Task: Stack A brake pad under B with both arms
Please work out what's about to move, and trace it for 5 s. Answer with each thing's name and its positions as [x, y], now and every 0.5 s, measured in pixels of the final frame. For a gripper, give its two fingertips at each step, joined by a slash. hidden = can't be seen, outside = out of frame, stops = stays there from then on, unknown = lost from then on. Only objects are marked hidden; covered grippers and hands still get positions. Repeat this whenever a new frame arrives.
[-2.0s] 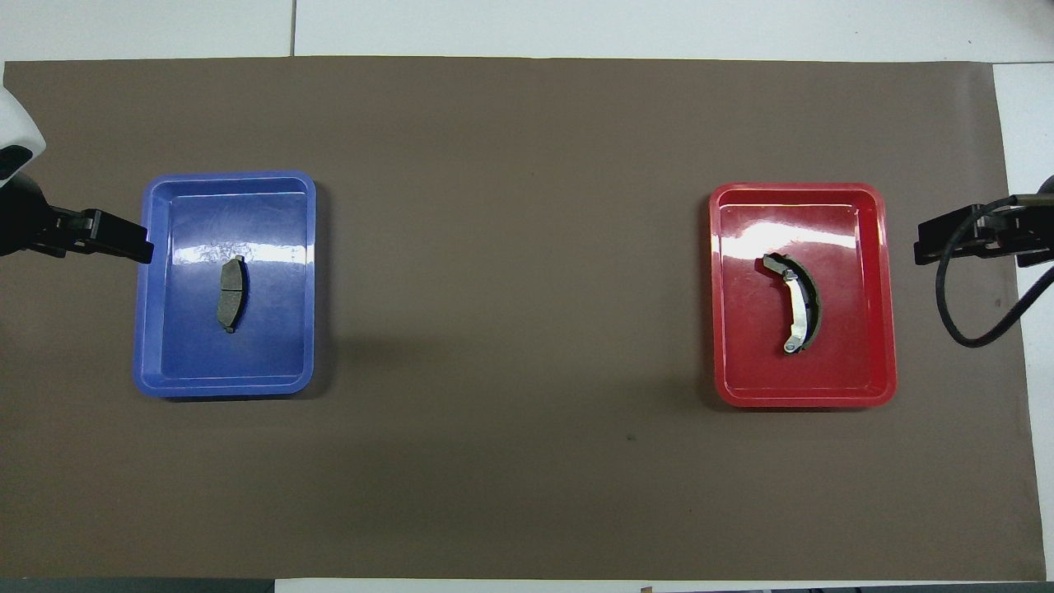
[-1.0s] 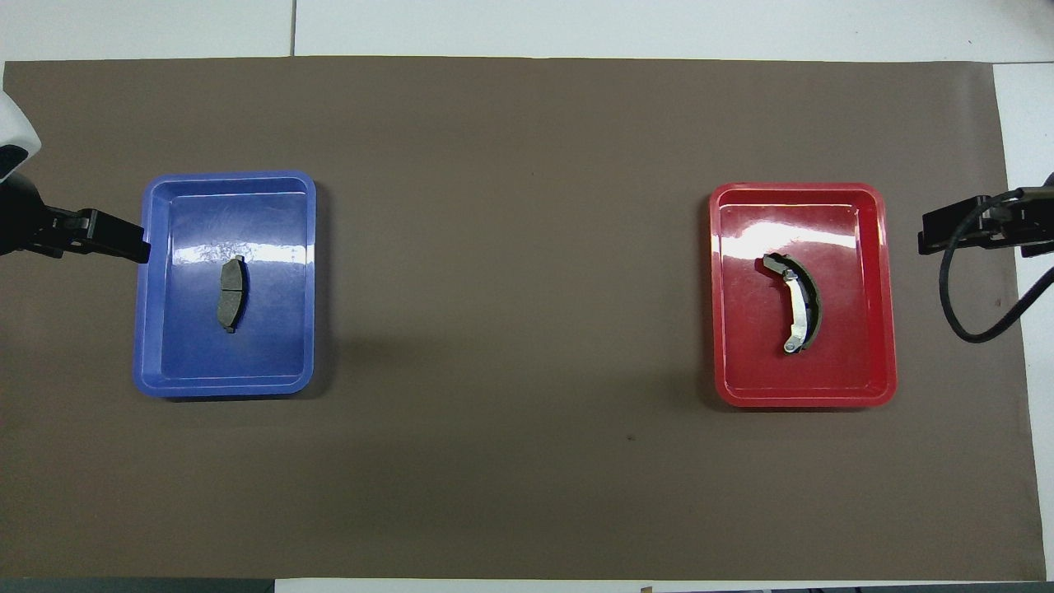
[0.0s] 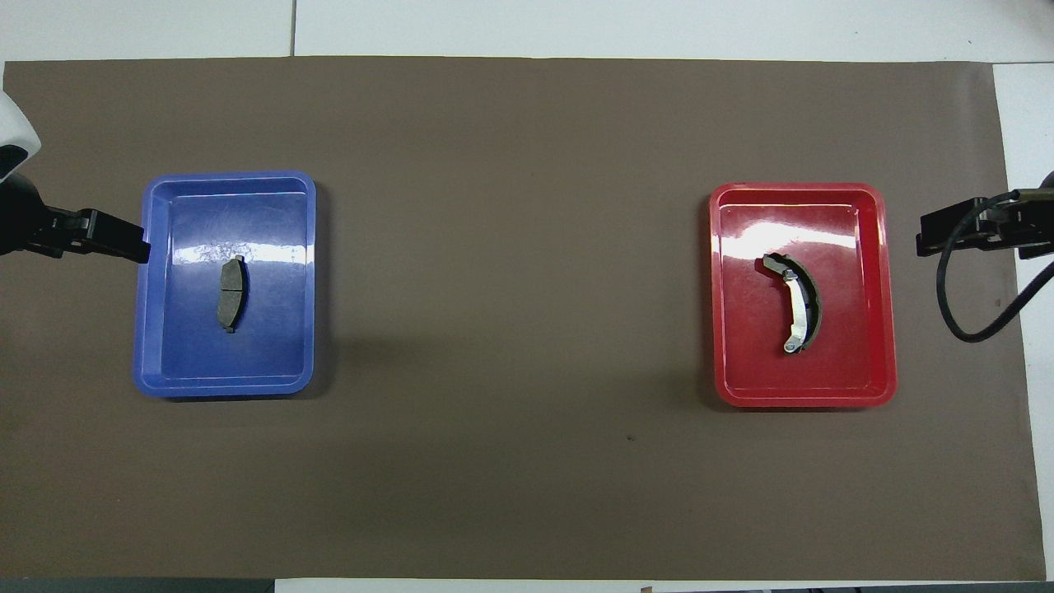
flat dark brake pad: [232, 293] [232, 293] [232, 293] [232, 293] [232, 293] [232, 293] [229, 286] [243, 262] [428, 290] [509, 288] [509, 288]
curved brake shoe: [795, 301] [795, 301] [795, 301] [795, 301] [795, 301] [795, 301] [799, 296] [813, 273] [822, 252] [762, 255] [731, 259]
robot's left gripper: [134, 249]/[51, 246] [134, 249]/[51, 246] [151, 241]/[71, 238] [211, 253]/[145, 250] [251, 284]/[193, 282] [249, 292]/[197, 292] [236, 291]/[212, 290] [241, 257]/[215, 254] [439, 282]/[413, 279] [517, 284]/[493, 283] [521, 276]/[479, 277]
robot's right gripper: [1023, 246]/[927, 244] [1019, 248]/[923, 245] [951, 267]/[869, 269] [862, 283]/[798, 286] [841, 293]/[783, 297] [828, 300]/[777, 304] [812, 302]/[786, 305] [830, 276]/[803, 277] [842, 256]/[813, 257] [783, 261]/[753, 261] [766, 263]/[736, 264]

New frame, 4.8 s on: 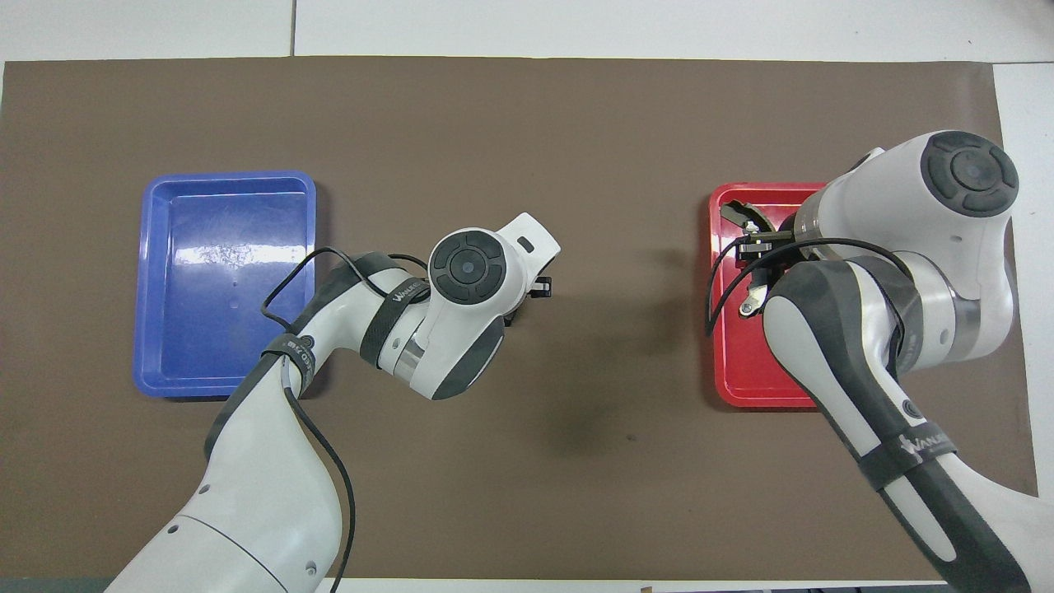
curved brake shoe: [754, 257] [692, 262] hidden hidden hidden hidden hidden hidden [512, 292] stops
robot's left gripper: [519, 282]/[492, 282] [471, 249]/[410, 251] [297, 236]/[229, 228] [163, 259]/[89, 247] [141, 286]/[64, 274] stops
robot's right gripper: [775, 263]/[745, 263] [721, 267]/[691, 266] [585, 274]/[558, 271] [532, 291]/[506, 289] [537, 298]/[511, 296] [535, 296]/[509, 294] [534, 295]/[508, 294] [547, 297]/[490, 294] [627, 237]/[562, 232] [819, 180]/[745, 172] [971, 207]/[880, 196]

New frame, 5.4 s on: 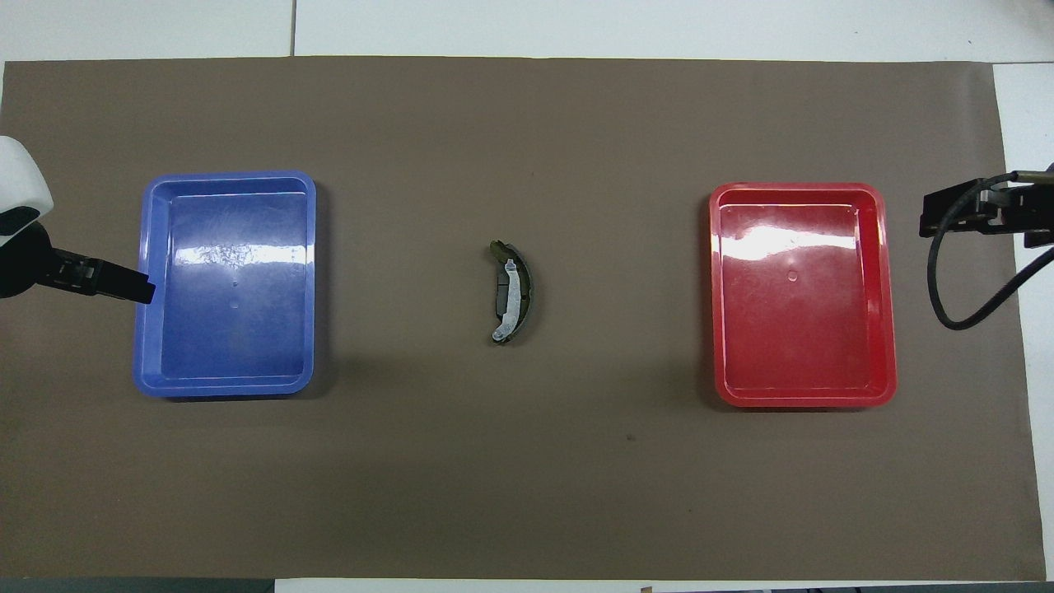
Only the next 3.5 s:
robot's right gripper: [1029, 234]/[930, 225] [1015, 235]/[918, 227] [1012, 253]/[915, 245] [1024, 264]/[926, 254] [1015, 263]/[917, 254] [1010, 267]/[913, 258] stops

